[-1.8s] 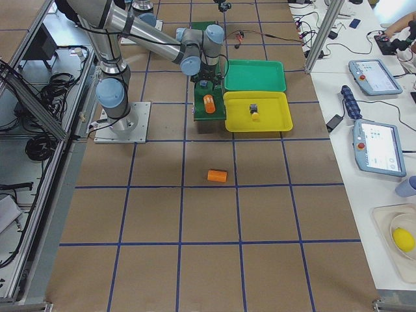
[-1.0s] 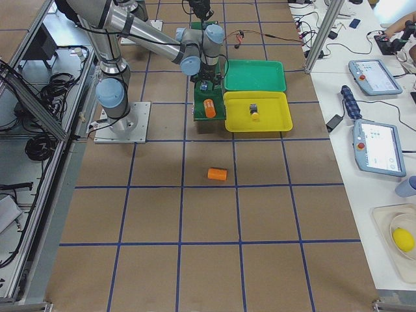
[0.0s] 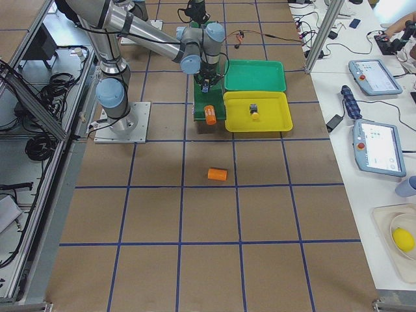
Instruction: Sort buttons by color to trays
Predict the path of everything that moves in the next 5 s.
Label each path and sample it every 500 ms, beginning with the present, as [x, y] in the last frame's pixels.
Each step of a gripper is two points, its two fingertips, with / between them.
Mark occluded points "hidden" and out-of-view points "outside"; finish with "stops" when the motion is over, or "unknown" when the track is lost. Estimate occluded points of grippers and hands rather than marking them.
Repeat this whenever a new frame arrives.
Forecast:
orange cylinder with white print: [210, 115] [212, 129] [216, 142] stops
yellow push button: [205, 86] [209, 84] [235, 91] [241, 98] [241, 105] [240, 112] stops
green push button: hidden hidden [206, 68] [206, 70] [206, 73] [207, 75] [207, 78] [207, 81] [207, 84] [208, 86] [208, 88]
robot's left gripper: [200, 28]/[200, 28] [201, 26]/[200, 26] [198, 29]/[198, 29] [195, 32]/[195, 33] [201, 26]/[196, 30] [203, 6]/[196, 13] outside outside outside stops
robot's right gripper: [202, 89]/[208, 90] [218, 83]/[224, 83] [238, 94]/[244, 95] [239, 101]/[246, 102] [231, 91]/[248, 94] [206, 85]/[223, 87] [195, 89]/[212, 90] [194, 88]/[210, 90] [195, 89]/[211, 90] [198, 90]/[214, 92] [198, 92]/[215, 93]

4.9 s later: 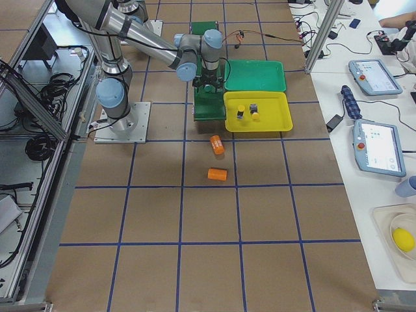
green push button: [208, 87] [208, 89] [208, 91] [211, 90] [225, 82] [239, 73] [247, 72] [246, 79] stops
robot's right gripper: [198, 92]/[215, 93] [198, 92]/[215, 93] [199, 92]/[214, 93] [203, 94]/[211, 94] [209, 90]/[216, 90] [231, 71]/[239, 72] [243, 72]/[250, 73] [241, 74]/[256, 75] [231, 82]/[247, 85] [209, 84]/[226, 85] [205, 87]/[222, 89]

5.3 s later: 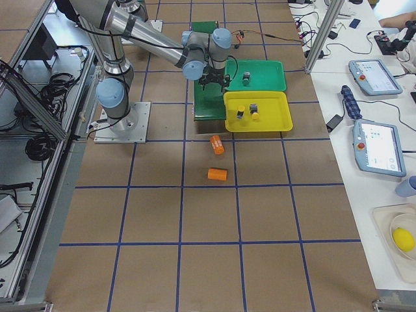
robot's right gripper: [204, 89]/[221, 90] [204, 90]/[220, 91] [202, 90]/[218, 91] [200, 90]/[216, 92] [198, 89]/[214, 91] [197, 89]/[213, 91] stops

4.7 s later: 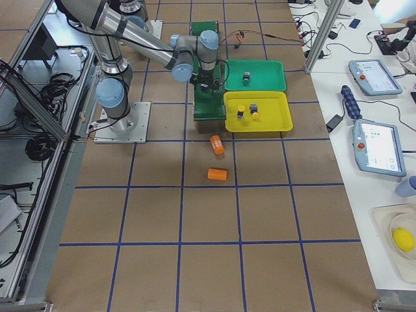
green push button: [205, 86] [207, 86] [208, 86] [218, 82] [236, 74] [254, 66] [259, 75] [263, 81] stops
robot's right gripper: [196, 90]/[212, 94] [196, 90]/[212, 94] [201, 92]/[211, 94] [211, 85]/[218, 87] [240, 68]/[247, 68] [249, 70]/[257, 70] [246, 69]/[262, 70] [243, 55]/[260, 56] [236, 37]/[253, 43] [234, 42]/[245, 54] [232, 49]/[241, 61]

